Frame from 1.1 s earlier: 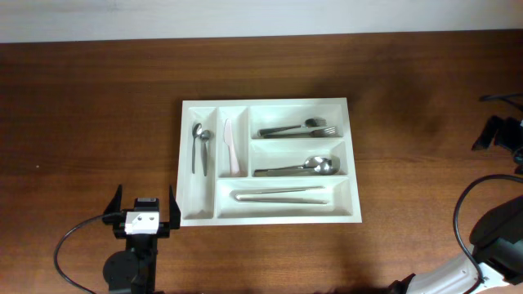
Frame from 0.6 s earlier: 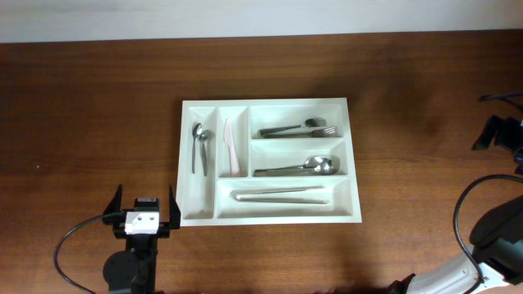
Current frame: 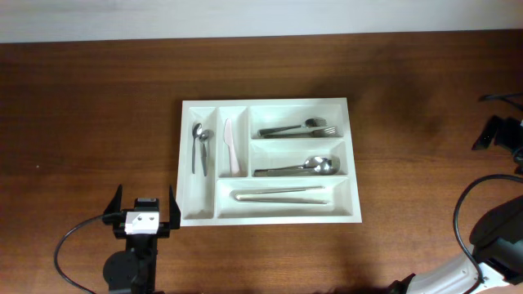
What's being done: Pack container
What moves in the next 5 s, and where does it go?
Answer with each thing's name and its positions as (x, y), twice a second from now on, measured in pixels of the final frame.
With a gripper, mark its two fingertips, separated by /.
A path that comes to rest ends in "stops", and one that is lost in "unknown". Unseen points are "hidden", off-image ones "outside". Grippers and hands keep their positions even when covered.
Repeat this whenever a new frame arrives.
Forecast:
robot's right gripper: (475, 148)/(514, 170) (467, 131)/(512, 149) (491, 89)/outside (445, 109)/(506, 108) (397, 153)/(458, 140) (371, 177)/(424, 161) (370, 174)/(421, 162) (369, 176)/(416, 167) (365, 182)/(409, 175) stops

